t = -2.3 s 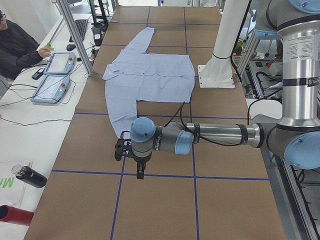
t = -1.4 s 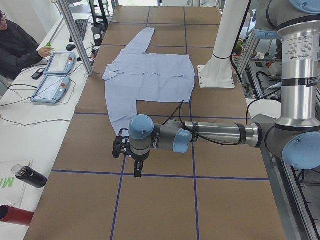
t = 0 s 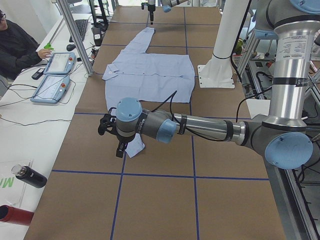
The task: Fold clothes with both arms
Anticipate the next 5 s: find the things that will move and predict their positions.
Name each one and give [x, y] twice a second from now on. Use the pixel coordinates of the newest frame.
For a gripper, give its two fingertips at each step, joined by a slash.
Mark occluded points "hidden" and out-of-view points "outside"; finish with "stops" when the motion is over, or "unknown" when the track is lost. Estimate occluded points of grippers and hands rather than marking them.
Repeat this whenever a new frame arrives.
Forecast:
robot's right gripper: [152, 25]/[152, 21] [151, 28]/[150, 24] [152, 30]/[152, 26] [153, 31]/[153, 27] [153, 31]/[153, 27] [153, 32]/[153, 29] [153, 32]/[153, 29] [152, 32]/[152, 30] [152, 30]/[152, 29] [150, 26]/[150, 25] [144, 22]/[144, 22]

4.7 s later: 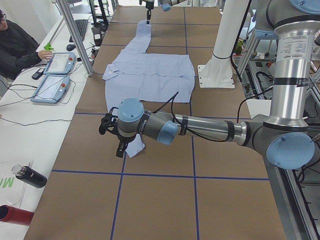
robot's right gripper: [148, 24]/[148, 24] [141, 21]/[141, 21] [132, 17]/[132, 17] [130, 18]/[130, 18] [129, 33]/[128, 33] [128, 47]/[128, 47] [132, 63]/[132, 63] [134, 73]/[133, 73] [136, 78]/[135, 77] [139, 83]/[137, 79] [141, 83]/[137, 77]

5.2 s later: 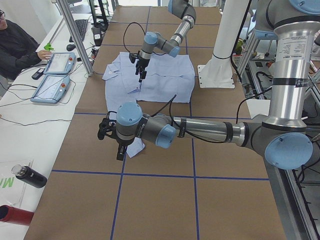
light blue long-sleeved shirt: [143, 86] [143, 86] [143, 86] [143, 86] [143, 86] [143, 86] [143, 85] [144, 85] [144, 83] [146, 82] [147, 80]
robot's left gripper: [121, 156]/[126, 139] [125, 152]/[127, 136] [134, 148]/[133, 134] [142, 151]/[138, 138] [142, 155]/[139, 142] [142, 154]/[138, 142] [141, 152]/[139, 143] [140, 145]/[139, 144] [141, 128]/[141, 127] [135, 101]/[135, 100] [129, 77]/[129, 76]
robot's right gripper: [140, 82]/[137, 76] [140, 73]/[137, 66] [139, 58]/[138, 51] [139, 44]/[138, 38] [141, 39]/[140, 32] [142, 39]/[140, 32] [142, 38]/[140, 31] [142, 38]/[141, 31] [143, 37]/[142, 30] [146, 34]/[145, 27] [152, 29]/[150, 23]

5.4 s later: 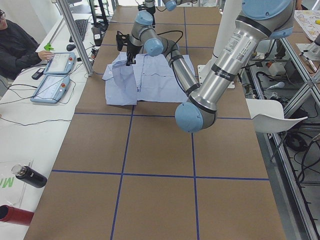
robot's left gripper: [127, 64]/[127, 63] [123, 55]/[123, 54] [122, 51]/[122, 51] [132, 49]/[132, 48] [136, 50]/[136, 49] [140, 54]/[140, 53] [146, 55]/[146, 54] [155, 56]/[155, 56] [154, 59]/[154, 59] [154, 57]/[154, 55] [154, 56]/[156, 47]

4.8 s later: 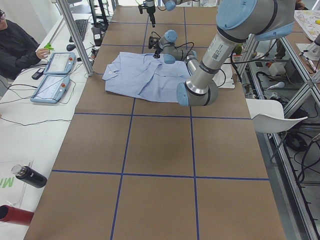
robot's left gripper: [154, 57]/[155, 50] [155, 58]/[157, 48] [159, 64]/[160, 54] [163, 69]/[164, 59] [164, 73]/[165, 63] stops
robot's right gripper: [154, 27]/[152, 22] [154, 28]/[152, 23] [152, 29]/[151, 24] [156, 35]/[156, 31] [170, 45]/[170, 42] [181, 54]/[181, 49] [183, 56]/[183, 51] [186, 57]/[185, 52] [188, 57]/[187, 53] stops

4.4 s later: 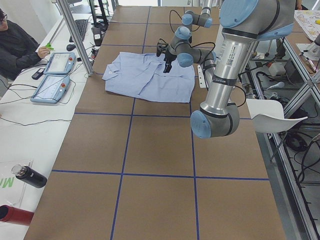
robot's left gripper: [164, 73]/[165, 62] [164, 72]/[165, 62] [164, 72]/[164, 61] [164, 72]/[164, 61] [164, 73]/[165, 62] [172, 85]/[170, 75] [187, 96]/[184, 87] [189, 100]/[186, 91] [188, 102]/[186, 95] [188, 104]/[186, 98] [188, 104]/[186, 99]
robot's right gripper: [188, 57]/[187, 53] [188, 57]/[188, 54] [189, 57]/[189, 54] [189, 56]/[189, 55] [190, 55]/[190, 55] [189, 53]/[189, 52] [188, 51]/[188, 51] stops

